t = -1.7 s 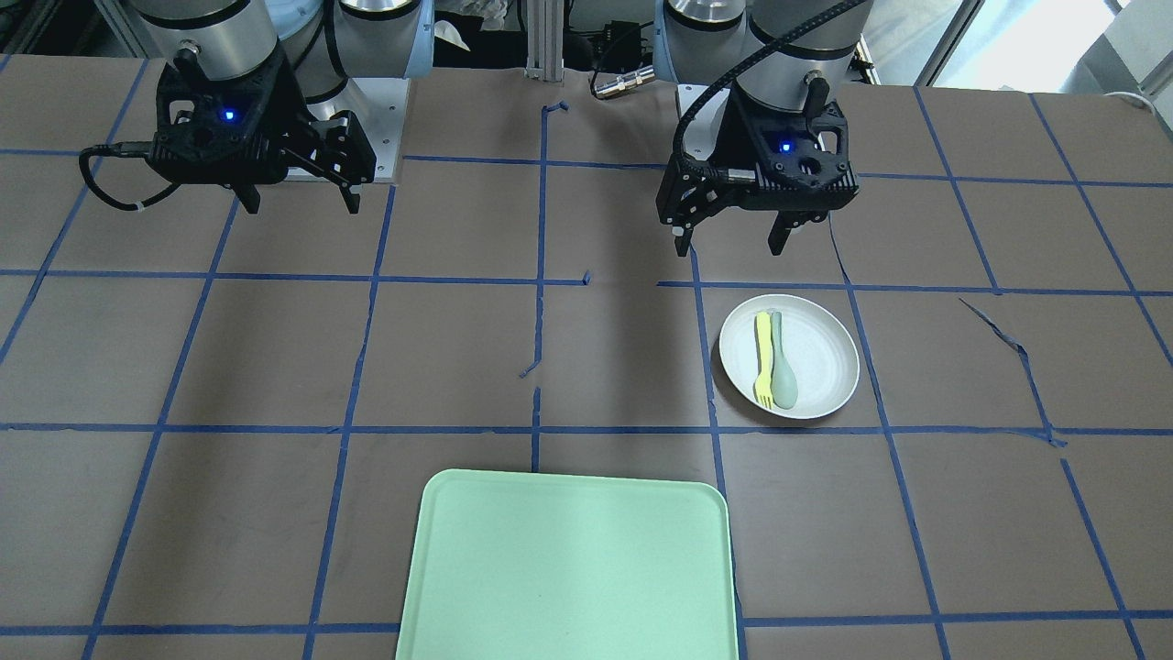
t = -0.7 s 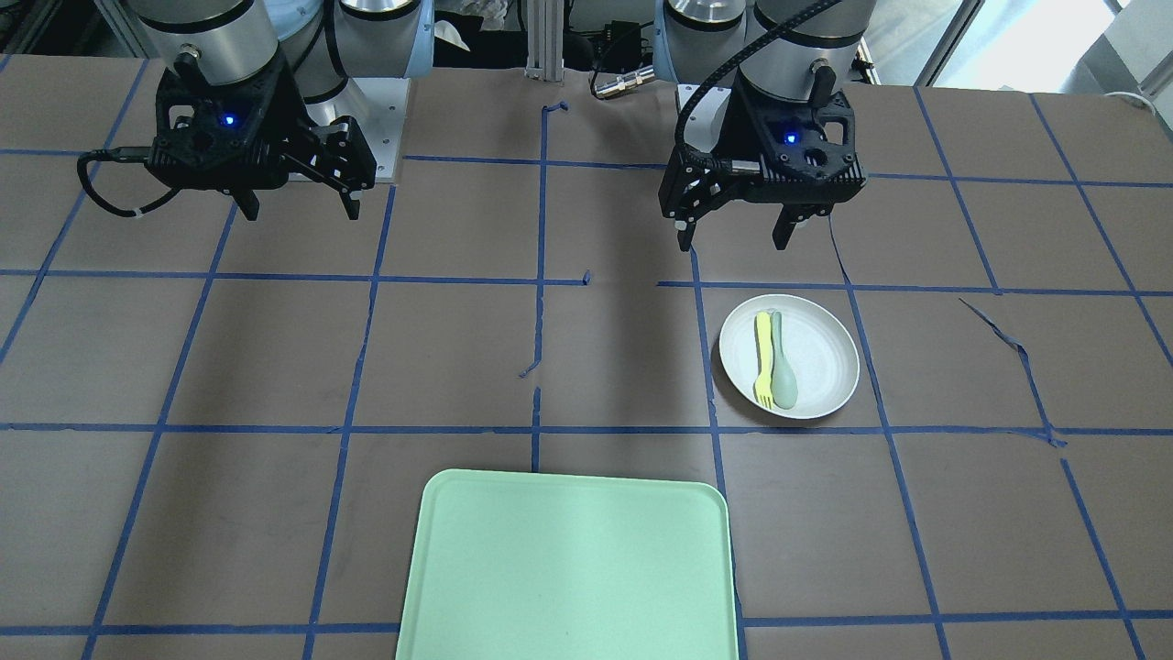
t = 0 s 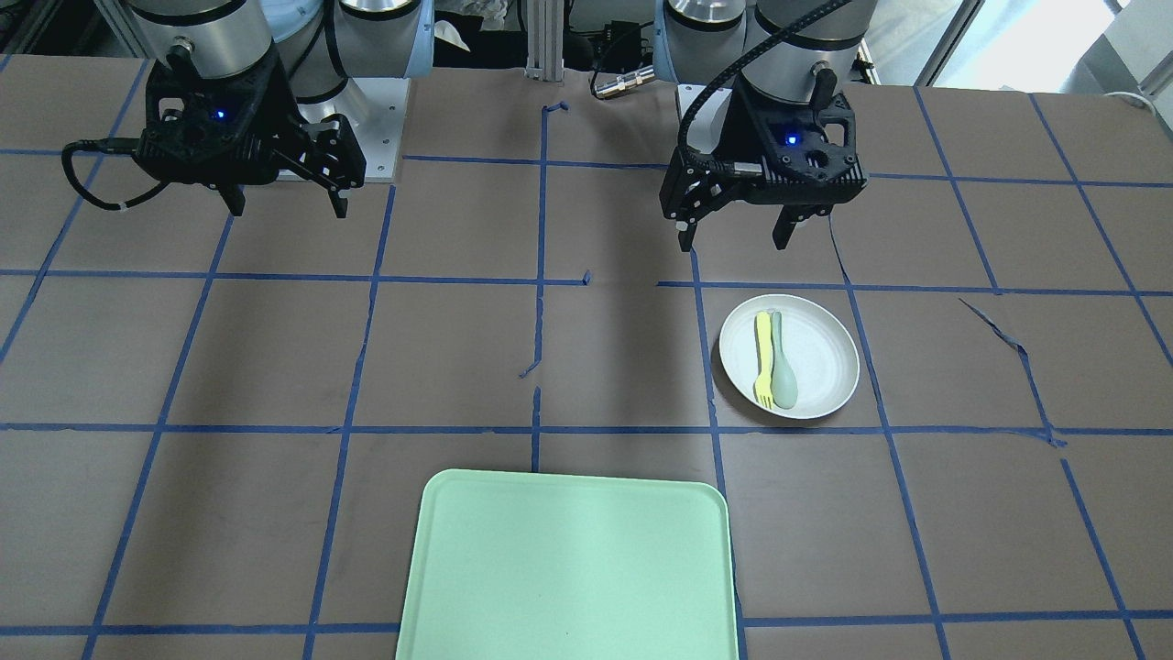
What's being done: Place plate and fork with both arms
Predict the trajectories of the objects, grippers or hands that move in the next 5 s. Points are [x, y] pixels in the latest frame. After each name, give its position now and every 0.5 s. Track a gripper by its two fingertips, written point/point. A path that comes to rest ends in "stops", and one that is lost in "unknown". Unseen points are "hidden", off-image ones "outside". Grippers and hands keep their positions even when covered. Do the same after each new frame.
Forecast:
white round plate: [788, 356] [788, 356] [788, 356] [788, 356] [788, 356] [788, 356] [787, 356] [759, 388] [718, 438] [635, 535] [599, 575]
yellow plastic fork: [762, 359] [762, 359] [762, 359] [762, 359] [762, 359] [762, 359] [761, 356] [733, 388] [691, 438] [609, 535] [574, 582]
pale green spoon: [781, 361] [781, 361] [781, 361] [781, 361] [781, 361] [780, 360] [779, 357] [753, 387] [713, 434] [631, 528] [597, 574]
robot's left gripper: [773, 245]/[687, 247] [776, 243]/[689, 245] [837, 266]/[756, 270] [929, 302]/[865, 302] [893, 322]/[840, 324] [860, 335]/[828, 337] [843, 343]/[838, 344] [841, 362]/[839, 362] [795, 419]/[793, 419] [706, 522]/[704, 523] [674, 562]/[671, 563]

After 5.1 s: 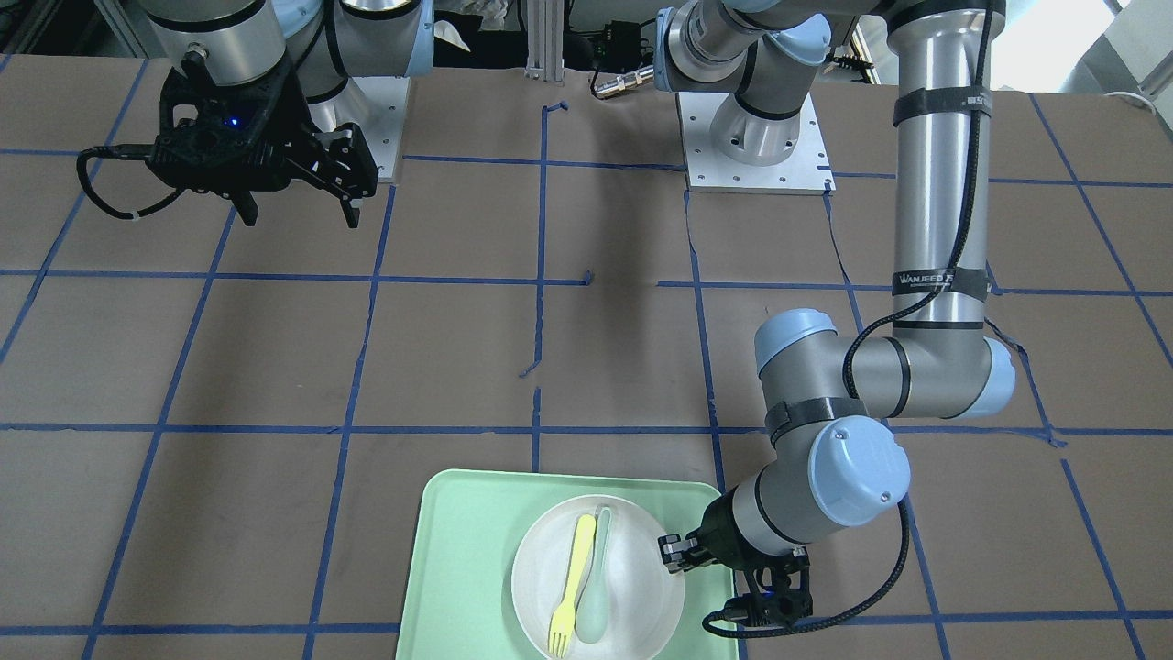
robot's left gripper: [674, 563]/[670, 563] [739, 505]/[681, 511] [791, 325]/[710, 329] [765, 224]/[683, 226] stops
robot's right gripper: [352, 223]/[258, 220] [351, 223]/[257, 220] [351, 223]/[257, 220] [352, 226]/[258, 223] [439, 359]/[347, 351] [547, 537]/[465, 520] [586, 556]/[516, 542] [588, 558]/[539, 549] [592, 569]/[555, 563] [589, 568]/[558, 563] [580, 563]/[562, 560]

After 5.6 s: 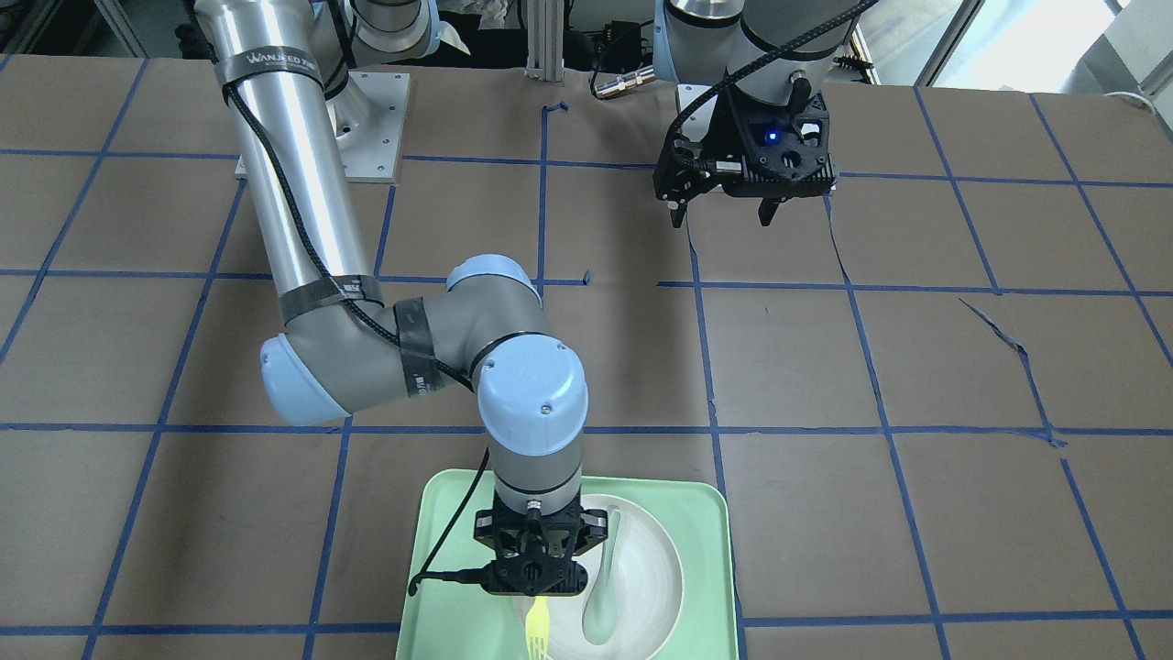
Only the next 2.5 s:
yellow plastic fork: [541, 594] [495, 577] [471, 570] stops
robot's right gripper: [552, 560]/[536, 560] [485, 546]/[470, 547] [486, 544]/[458, 546] [451, 466]/[366, 473] [366, 284]/[267, 289] [362, 225]/[266, 229]

